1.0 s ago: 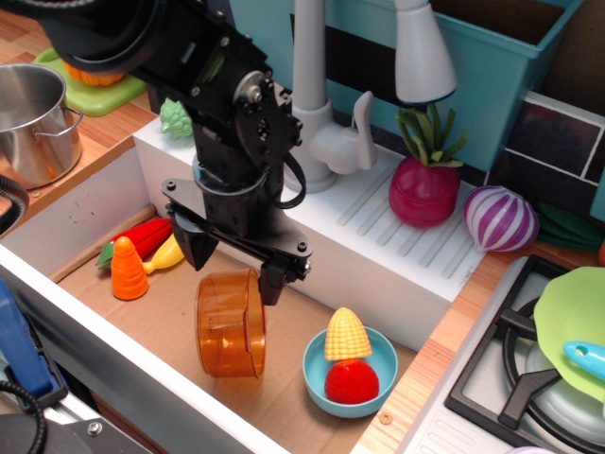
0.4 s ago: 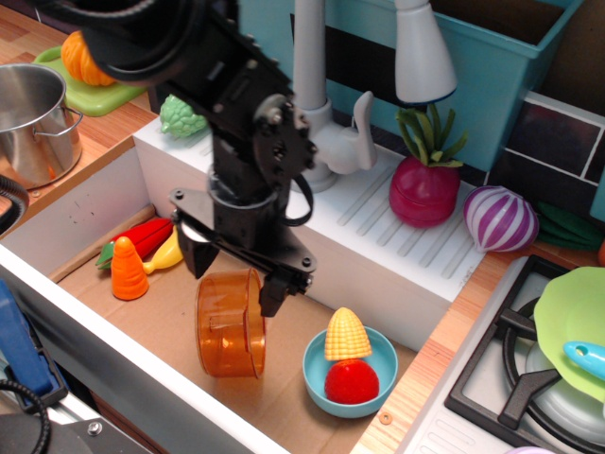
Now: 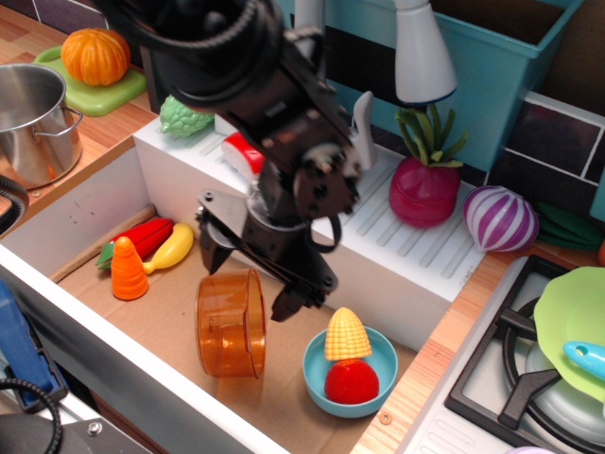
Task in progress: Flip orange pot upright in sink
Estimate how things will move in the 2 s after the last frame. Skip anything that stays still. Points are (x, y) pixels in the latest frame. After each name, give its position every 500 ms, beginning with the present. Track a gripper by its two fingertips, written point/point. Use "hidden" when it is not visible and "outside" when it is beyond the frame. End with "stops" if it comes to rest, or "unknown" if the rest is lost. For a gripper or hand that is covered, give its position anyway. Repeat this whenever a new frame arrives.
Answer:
transparent orange pot: (231, 323) (231, 323) (231, 323) (207, 291) (182, 258)
black robot gripper: (211, 274)/(278, 321) (230, 277)/(291, 327) (208, 265)/(265, 313) (175, 260)/(228, 310) (142, 255)/(191, 306)

